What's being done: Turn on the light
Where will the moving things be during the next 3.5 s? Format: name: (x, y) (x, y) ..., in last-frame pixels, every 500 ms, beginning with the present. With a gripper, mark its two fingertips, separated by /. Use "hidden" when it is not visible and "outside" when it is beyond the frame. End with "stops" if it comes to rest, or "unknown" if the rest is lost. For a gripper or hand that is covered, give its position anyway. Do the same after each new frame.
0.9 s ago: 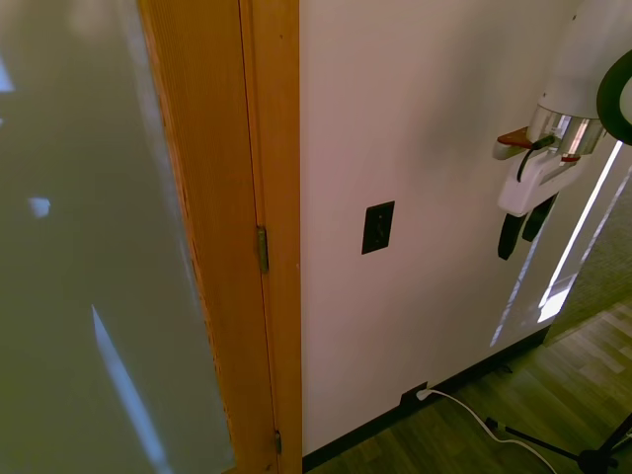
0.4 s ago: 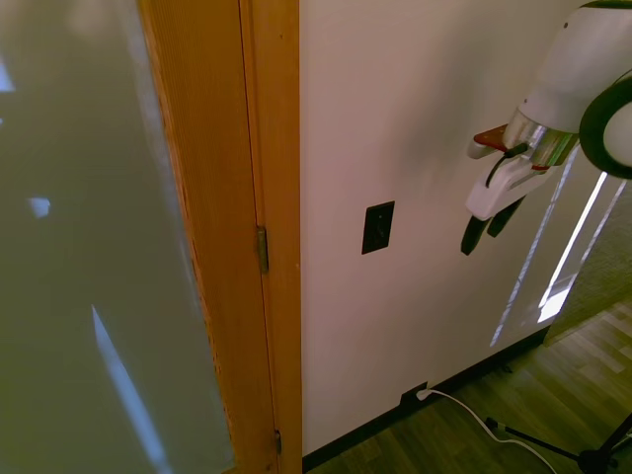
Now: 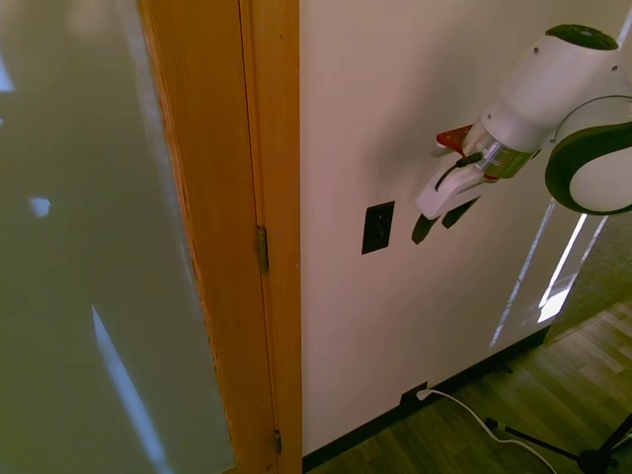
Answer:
robot gripper: (416, 243)/(445, 227) (387, 245)/(421, 232) (378, 248)/(411, 236) (370, 250)/(401, 239) (372, 251)/(393, 244) (375, 249)/(386, 245) (378, 241)/(382, 239) (380, 230)/(384, 228)

